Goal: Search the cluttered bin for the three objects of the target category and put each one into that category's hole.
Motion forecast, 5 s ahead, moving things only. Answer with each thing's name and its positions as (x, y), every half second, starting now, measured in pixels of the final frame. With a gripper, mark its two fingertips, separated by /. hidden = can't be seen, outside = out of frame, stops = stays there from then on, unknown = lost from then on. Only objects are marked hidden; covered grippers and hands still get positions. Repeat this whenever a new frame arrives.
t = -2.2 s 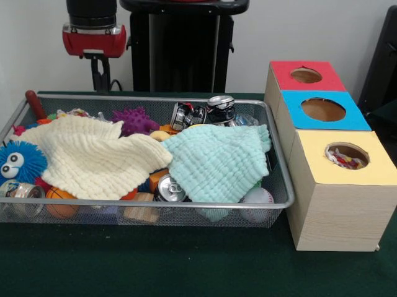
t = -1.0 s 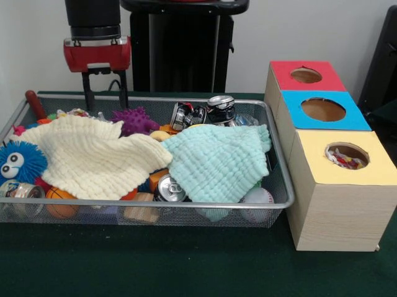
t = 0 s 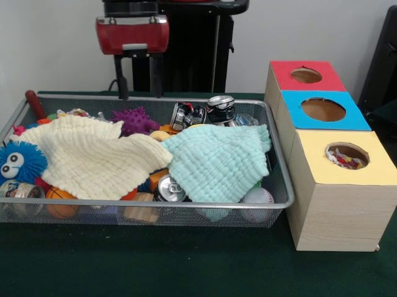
gripper: (153, 97)/(127, 99) (182, 97)/(157, 100) (197, 94)/(172, 97) (227, 93)/(204, 96) (249, 93)/(229, 96) (237, 94)/(215, 95) (193, 71)/(168, 70) (197, 36)/(170, 35) (221, 24)/(193, 23) (238, 59)/(214, 60) (231, 90)/(210, 92)

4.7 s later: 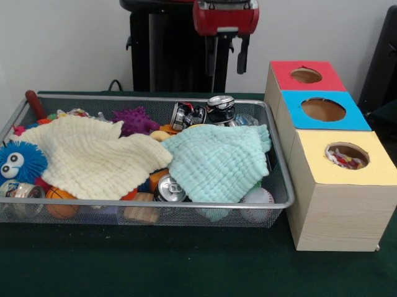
gripper: (235, 75)/(213, 76) (229, 97)/(208, 99) (214, 91)/(191, 91) (231, 103)/(207, 104) (236, 126)/(213, 127) (225, 133)/(203, 134) (222, 138)/(200, 139) (221, 143)/(199, 145) (216, 145)/(212, 146) (214, 147)/(214, 147) (216, 147)/(216, 147)

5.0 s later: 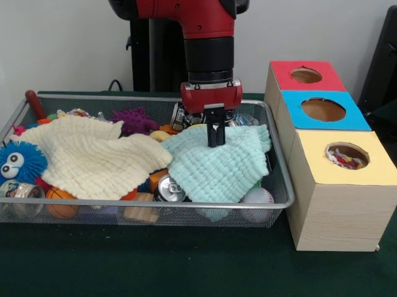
mint green cloth: (218, 163) (219, 164) (228, 172) (233, 173) (234, 174) (237, 175) (239, 175) (238, 176) (230, 158) (190, 116) (212, 95)
gripper: (216, 147)/(216, 147) (218, 150)/(218, 150) (231, 157)/(231, 157) (242, 156)/(220, 159) (243, 157)/(221, 161) (251, 166)/(229, 170) (239, 170)/(239, 170) (239, 170)/(239, 170) (227, 130)/(227, 130) (195, 88)/(195, 88) (213, 66)/(213, 66)

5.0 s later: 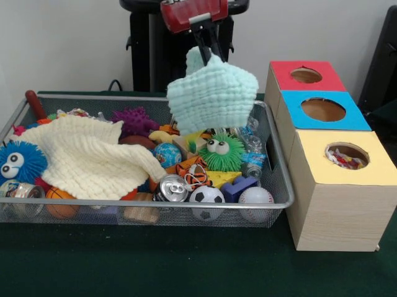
mint green cloth: (212, 95) (220, 77) (230, 72) (258, 92) (258, 106) (250, 115) (245, 122) (243, 124) stops
gripper: (213, 66)/(213, 66) (223, 48)/(223, 48) (236, 47)/(236, 47) (269, 73)/(269, 73) (266, 92)/(266, 92) (249, 100)/(249, 100) (238, 105)/(235, 106) (240, 102)/(221, 106) (221, 94)/(202, 96) (177, 77)/(155, 75) (104, 57)/(79, 53)

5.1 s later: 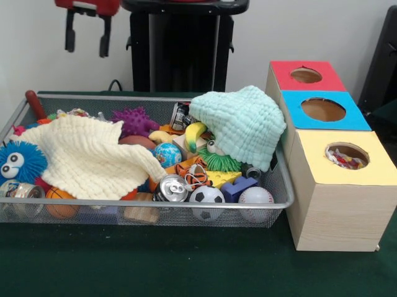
gripper: (93, 54)/(68, 50) (77, 54)/(52, 52) (98, 77)/(74, 77) (107, 96)/(83, 96) (101, 103)/(78, 103) (98, 124)/(76, 125) (94, 138)/(73, 138) (93, 145)/(71, 145) (84, 150)/(62, 150) (73, 151)/(70, 151) (71, 152)/(71, 152)

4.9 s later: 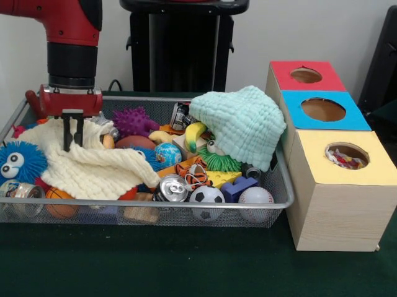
cream cloth: (86, 161) (86, 161) (85, 157) (97, 151) (144, 142) (169, 130) (179, 158) (179, 161) stops
gripper: (71, 152)/(71, 152) (70, 151)/(70, 151) (65, 125)/(65, 125) (93, 103)/(93, 103) (142, 93)/(142, 93) (173, 80)/(173, 80) (198, 68)/(176, 79) (192, 65)/(169, 75) (165, 69)/(142, 75) (139, 73)/(117, 77) (123, 78)/(102, 81)

